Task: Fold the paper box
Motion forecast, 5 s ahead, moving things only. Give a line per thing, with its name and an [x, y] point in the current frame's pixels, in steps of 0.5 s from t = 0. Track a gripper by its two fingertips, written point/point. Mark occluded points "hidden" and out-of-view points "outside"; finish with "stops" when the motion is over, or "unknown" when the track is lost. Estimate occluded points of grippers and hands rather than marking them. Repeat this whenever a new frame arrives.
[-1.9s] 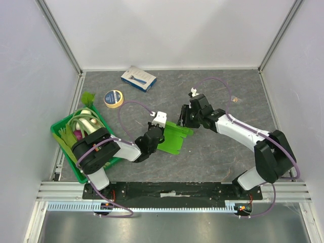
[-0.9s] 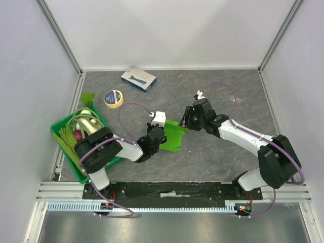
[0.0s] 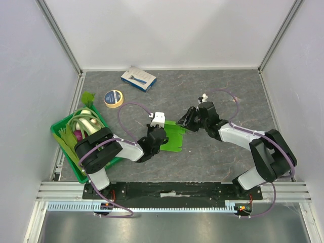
robot's right gripper: [177, 123]/[181, 125] [176, 124]/[176, 124] [178, 123]/[182, 127] [185, 138]/[192, 138] [183, 134]/[187, 135] [180, 131]/[180, 131] [177, 132]/[178, 132] [175, 136]/[180, 134] [189, 132]/[191, 132] [188, 126]/[193, 123] [185, 130]/[188, 127]

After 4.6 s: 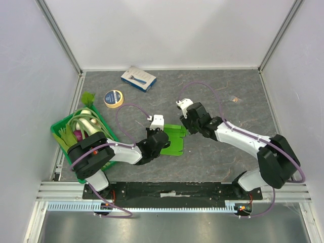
robot's right gripper: [187, 128]/[192, 124] [185, 131]/[188, 128] [183, 131]/[183, 131] [180, 132]/[181, 132] [176, 136]/[180, 133] [173, 139]/[179, 135] [174, 140]/[178, 135] [176, 139]/[177, 138] [174, 137]/[176, 135] [200, 123]/[204, 121] [188, 135]/[191, 133]

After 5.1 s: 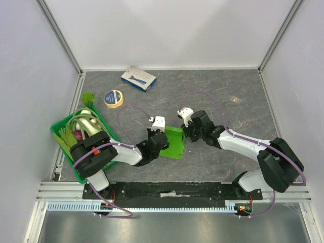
green paper box: [172, 142] [171, 142] [172, 141] [172, 140] [173, 140] [176, 139] [177, 143] [175, 147] [176, 148] [179, 148] [180, 147]
robot's left gripper: [159, 128]/[159, 128] [158, 128]/[158, 128] [158, 128]/[158, 128] [158, 129]/[158, 129] [159, 129]/[159, 129] [154, 130]/[164, 132] [151, 118]/[161, 118] [170, 131]/[171, 131] [174, 133]/[174, 133] [177, 132]/[177, 132] [177, 130]/[177, 130]
robot's right gripper: [185, 136]/[188, 133] [181, 137]/[185, 133] [179, 138]/[184, 134] [179, 134]/[184, 130] [181, 130]/[182, 129] [180, 126]/[181, 126] [179, 129]/[180, 129] [174, 131]/[174, 131] [177, 132]/[177, 132] [180, 131]/[180, 131] [180, 128]/[180, 128]

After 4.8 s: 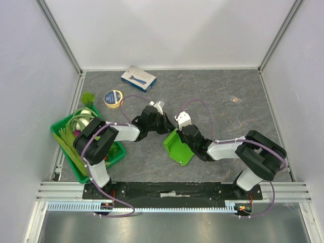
green paper box: [179, 147] [180, 148] [189, 146] [190, 140] [186, 140] [185, 141] [185, 141] [182, 139] [179, 137] [176, 135] [176, 135]
robot's left gripper: [178, 130]/[178, 130] [177, 129]/[177, 129] [177, 134]/[179, 134] [175, 138]/[179, 138] [156, 142]/[160, 141] [149, 134]/[154, 135] [148, 134]/[153, 134] [148, 135]/[153, 135] [145, 134]/[151, 134] [149, 137]/[155, 137] [157, 132]/[163, 132]
robot's right gripper: [180, 129]/[180, 129] [180, 128]/[180, 128] [184, 131]/[186, 130] [182, 131]/[189, 127] [179, 135]/[187, 129] [179, 126]/[188, 123] [172, 137]/[174, 137] [173, 132]/[173, 132] [169, 143]/[174, 137] [210, 90]/[222, 91] [232, 104]/[242, 109]

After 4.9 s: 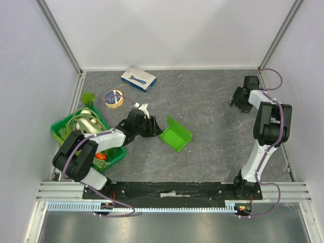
small clear plastic bag: hidden [235, 100] [235, 100] hidden [233, 102] [232, 102] [231, 105] stops
robot's left gripper: [156, 132]/[162, 132] [162, 132]/[167, 132] [158, 133]/[163, 134] [155, 133]/[160, 133] [154, 135]/[159, 135] [153, 135]/[158, 135] [153, 134]/[157, 135] [148, 132]/[153, 133] [149, 136]/[155, 137] stops
robot's right gripper: [231, 106]/[241, 111] [231, 95]/[242, 99] [229, 95]/[239, 97] [225, 108]/[236, 110] [228, 103]/[240, 105] [228, 101]/[235, 102] [230, 104]/[234, 105] [220, 91]/[228, 91] [228, 109]/[241, 110] [226, 106]/[236, 106] [228, 106]/[232, 107]

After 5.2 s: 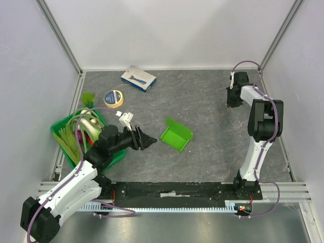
small clear plastic bag: [230, 106] hidden [173, 141] [155, 193] hidden [156, 199] [156, 194] hidden hidden [176, 138] [176, 138]
robot's left gripper: [150, 138]/[156, 139] [148, 137]/[155, 138] [142, 134]/[149, 134] [137, 135]/[145, 136] [122, 138]/[131, 135] [122, 138]/[130, 135] [123, 138]/[131, 135] [123, 138]/[131, 135] [128, 138]/[136, 135] [147, 132]/[155, 131] [161, 120]/[168, 122]
robot's right gripper: [229, 107]/[231, 107] [228, 95]/[229, 95] [170, 123]/[171, 123] [164, 154]/[169, 145] [154, 203]/[156, 188] [152, 197]/[155, 182] [153, 191]/[154, 186] [154, 172]/[154, 172] [172, 132]/[173, 132] [176, 126]/[186, 120] [191, 137]/[198, 133]

